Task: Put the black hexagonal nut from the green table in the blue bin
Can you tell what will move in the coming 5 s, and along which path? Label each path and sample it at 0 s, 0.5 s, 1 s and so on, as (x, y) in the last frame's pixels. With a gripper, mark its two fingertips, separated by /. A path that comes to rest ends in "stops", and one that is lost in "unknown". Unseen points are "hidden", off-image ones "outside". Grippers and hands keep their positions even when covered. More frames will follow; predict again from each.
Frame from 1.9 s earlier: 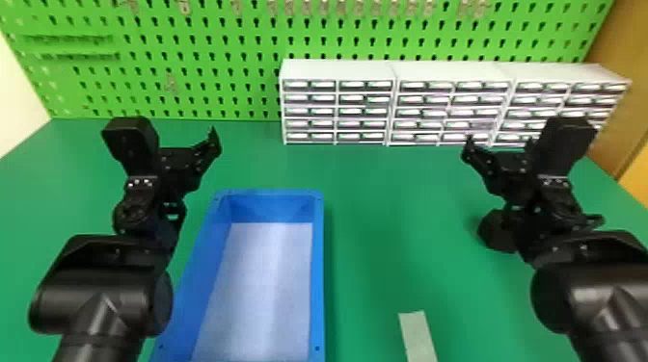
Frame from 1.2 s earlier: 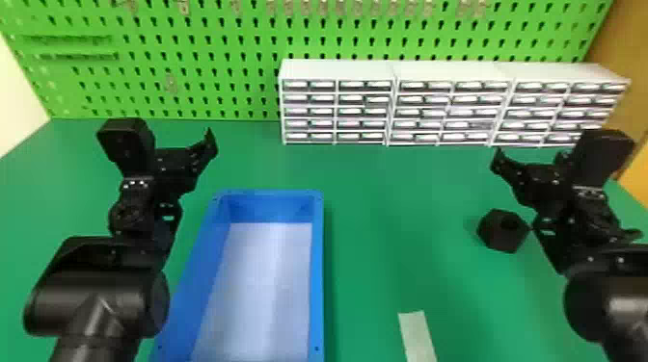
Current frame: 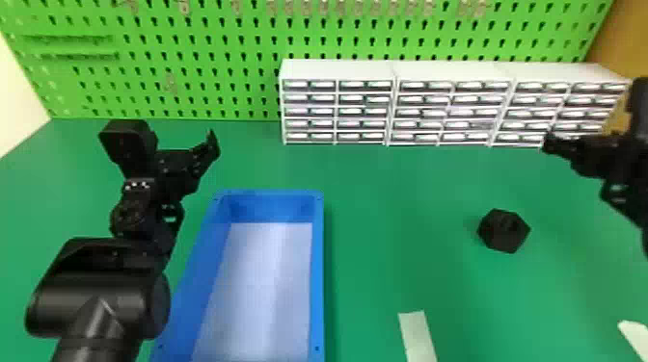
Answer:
black hexagonal nut: (503, 231) (503, 231) (503, 231) (503, 231) (503, 231) (503, 231) (502, 231) (499, 233) (504, 226) (495, 202) (465, 161)
robot's left gripper: (159, 134)/(211, 133) (161, 132)/(213, 131) (161, 130)/(213, 130) (160, 126)/(213, 126) (161, 123)/(214, 123) (160, 117)/(213, 117) (158, 117)/(212, 117) (157, 122)/(210, 122) (156, 124)/(209, 123) (150, 133)/(203, 132) (145, 146)/(198, 146)
robot's right gripper: (548, 136)/(608, 136) (549, 136)/(606, 132) (526, 161)/(574, 155) (526, 191)/(570, 185) (510, 204)/(551, 198) (508, 215)/(547, 208) (501, 223)/(539, 217) (506, 229)/(527, 225) (513, 227)/(522, 225) (513, 197)/(521, 195) (504, 138)/(513, 136)

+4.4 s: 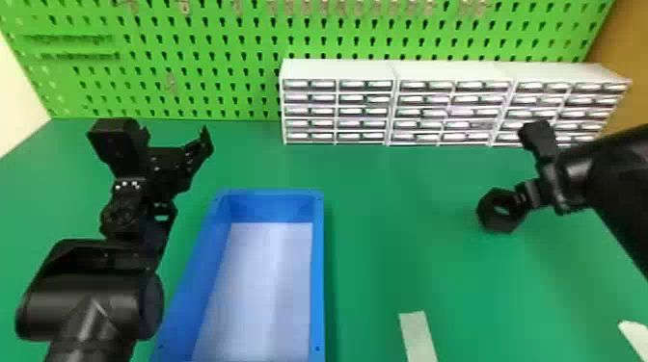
black hexagonal nut: (501, 210) (471, 169) (440, 128) (400, 100) (327, 133) (278, 179) (246, 220) (229, 250) (237, 259) (247, 263) (247, 264)
robot's left gripper: (151, 130)/(204, 129) (145, 144)/(199, 144) (140, 160)/(193, 159) (138, 170)/(191, 169) (134, 169)/(187, 168) (129, 166)/(183, 164) (122, 154)/(177, 152) (121, 152)/(176, 150) (124, 150)/(178, 149) stops
robot's right gripper: (512, 206)/(520, 204) (508, 150)/(516, 148) (476, 105)/(484, 103) (407, 90)/(415, 87) (333, 121)/(340, 117) (286, 174)/(292, 169) (251, 211)/(257, 205) (236, 238)/(243, 232) (230, 251)/(248, 233) (227, 257)/(257, 226) (252, 207)/(284, 184)

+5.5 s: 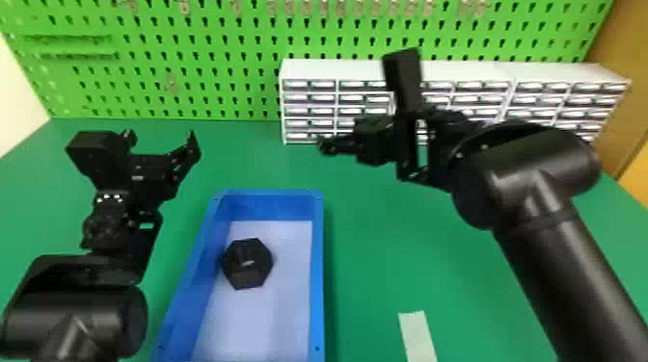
robot's left gripper: (138, 131)/(192, 133) (154, 112)/(208, 114) (161, 133)/(213, 135) (169, 159)/(219, 161) (176, 178)/(224, 180) (176, 185)/(223, 187) (178, 188)/(225, 189) (183, 188)/(230, 189) stops
robot's right gripper: (317, 139)/(351, 124) (363, 120)/(399, 108) (384, 135)/(422, 126) (405, 164)/(445, 159) (420, 177)/(462, 174) (424, 183)/(467, 181) (422, 183)/(464, 180) (429, 179)/(472, 177) stops

